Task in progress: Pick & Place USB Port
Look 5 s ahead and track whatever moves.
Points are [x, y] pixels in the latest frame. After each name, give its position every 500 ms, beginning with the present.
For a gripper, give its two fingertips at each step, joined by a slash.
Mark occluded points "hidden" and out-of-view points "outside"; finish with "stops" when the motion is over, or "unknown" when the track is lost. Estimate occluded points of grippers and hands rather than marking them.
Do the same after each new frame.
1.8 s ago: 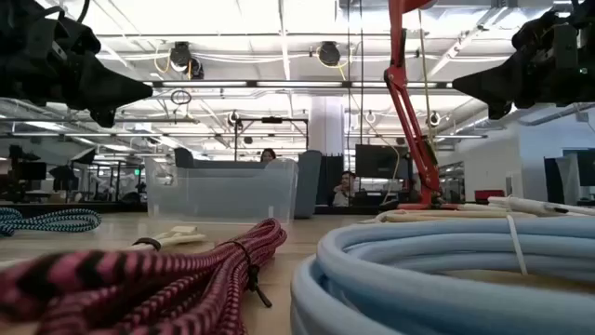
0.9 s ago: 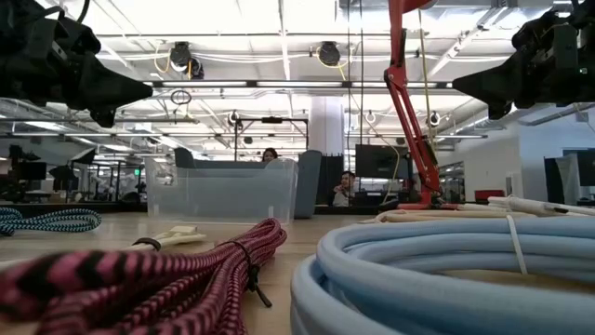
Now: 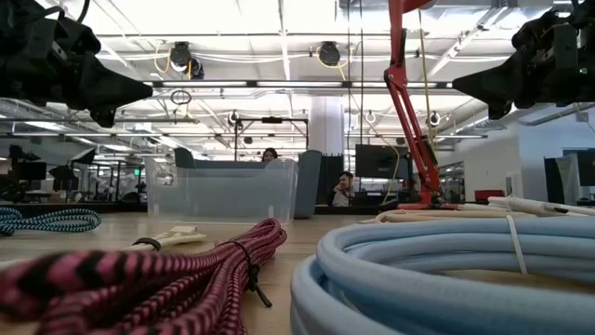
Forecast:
robot's left gripper: [151, 90]/[150, 88] [151, 90]/[150, 88] [151, 90]/[150, 88] outside outside outside outside outside outside outside outside
robot's right gripper: [459, 93]/[459, 93] [459, 93]/[459, 93] [459, 92]/[459, 92] [459, 68]/[459, 68] outside outside outside outside outside [369, 65]/[368, 74] [538, 147]/[538, 150]

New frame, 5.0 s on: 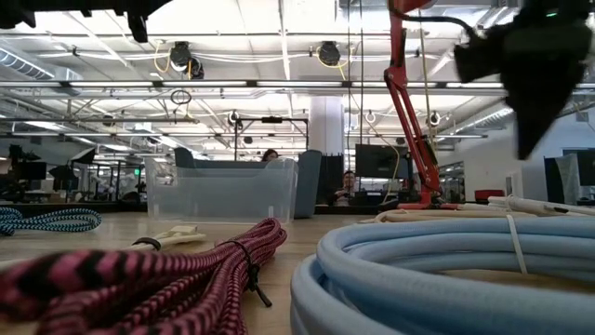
white coiled cable: [551, 208] [551, 208] [551, 208] [551, 208] [550, 208] [546, 208] [538, 202] [500, 162] [400, 83] [304, 63] [262, 90]
robot's left gripper: outside outside outside outside outside outside outside outside outside outside [184, 4]/[184, 2]
robot's right gripper: [538, 147]/[538, 150] outside outside outside [591, 232]/[572, 227] outside/[592, 242] [589, 207]/[587, 208] [565, 188]/[564, 190] [353, 20]/[354, 24] [293, 43]/[294, 45] [242, 88]/[243, 88]

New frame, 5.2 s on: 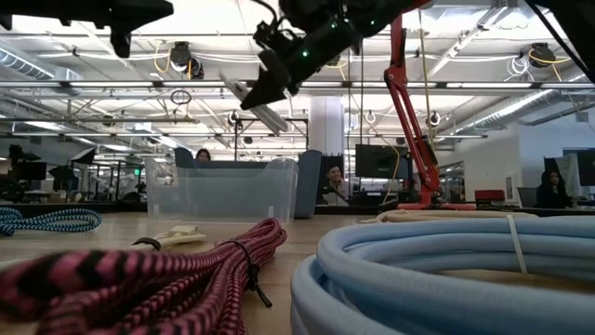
white coiled cable: [255, 104] [265, 136] [253, 157] hidden hidden hidden hidden hidden hidden hidden hidden
robot's left gripper: [174, 7]/[173, 5] [169, 20]/[168, 18] [170, 25]/[170, 23] [170, 26]/[170, 24] [170, 26]/[170, 24] [169, 25]/[169, 23] [103, 68]/[101, 65] [9, 48]/[3, 44] outside outside outside
robot's right gripper: [244, 102]/[245, 102] [261, 142]/[261, 142] [273, 169]/[273, 168] [273, 168]/[273, 163] [246, 97]/[251, 93] outside outside outside outside [286, 2]/[285, 4] [285, 5]/[285, 8]

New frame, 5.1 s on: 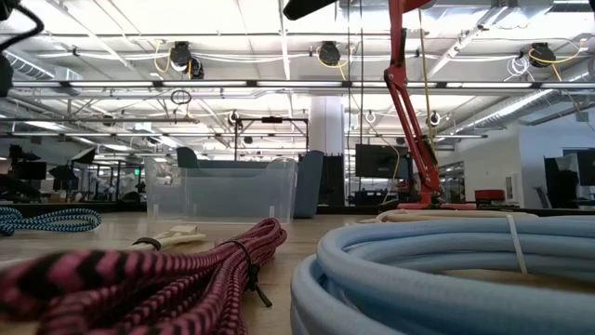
dark teal cable bundle: [4, 216] [4, 216] [5, 215] [7, 215] [8, 215] [30, 197] [132, 107] [206, 124] [219, 165] [218, 186] [214, 203]
robot's left gripper: outside outside outside outside outside outside [135, 93]/[134, 93] [212, 127]/[211, 127] [230, 174]/[230, 174] [225, 172]/[220, 176] [230, 97]/[226, 96]
robot's right gripper: [286, 8]/[286, 10] [286, 8]/[286, 10] [286, 9]/[285, 11] [289, 15]/[290, 18] [289, 15]/[289, 17] [292, 19]/[293, 21] [314, 38]/[313, 40] [372, 38]/[377, 35] [398, 51]/[404, 51] [400, 34]/[404, 39] [393, 20]/[396, 27]

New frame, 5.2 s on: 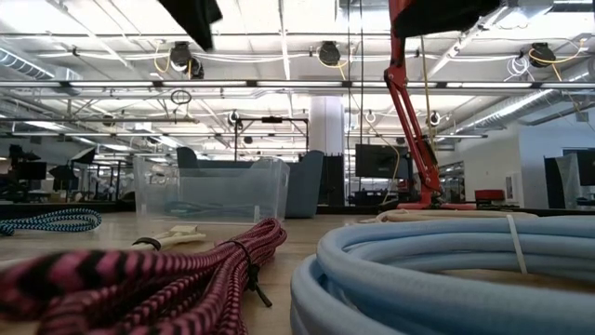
robot's left gripper: [211, 48]/[203, 40] [17, 43]/outside [9, 168]/outside outside [32, 89]/outside [141, 98]/[130, 93] [149, 112]/[137, 104] [148, 111]/[136, 104] stops
robot's right gripper: [392, 15]/[394, 23] [390, 7]/[391, 17] [376, 14]/[379, 21] [371, 31]/[373, 36] [391, 91]/[388, 97] [429, 138]/[425, 145] [449, 16]/[428, 41] [401, 89]/[387, 91] [433, 186]/[429, 181] [441, 214]/[436, 212] [446, 225]/[445, 223]

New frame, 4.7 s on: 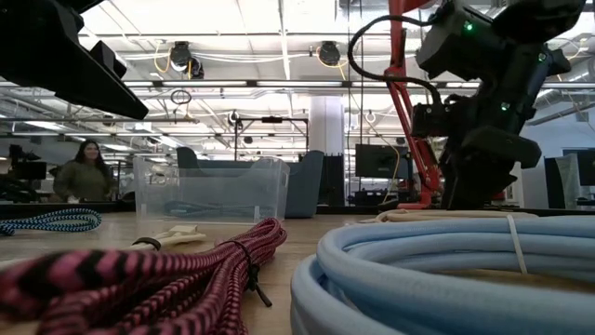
beige coiled cable: [454, 219] [420, 199] [340, 131] [286, 84] [269, 112] [268, 130] [272, 135] hidden hidden hidden hidden
robot's left gripper: [144, 111]/[131, 104] [145, 110]/[132, 103] [145, 110]/[132, 103] [141, 112]/[127, 104] [136, 117]/[122, 109] [124, 118]/[107, 109] stops
robot's right gripper: [447, 221]/[442, 217] [418, 210]/[418, 210] [331, 116]/[333, 117] [302, 74]/[305, 75] [274, 113]/[276, 113] [285, 125]/[287, 125] [284, 135]/[286, 135] [285, 154]/[286, 154] [287, 172]/[289, 172] [292, 179]/[296, 177] [275, 153]/[283, 151]

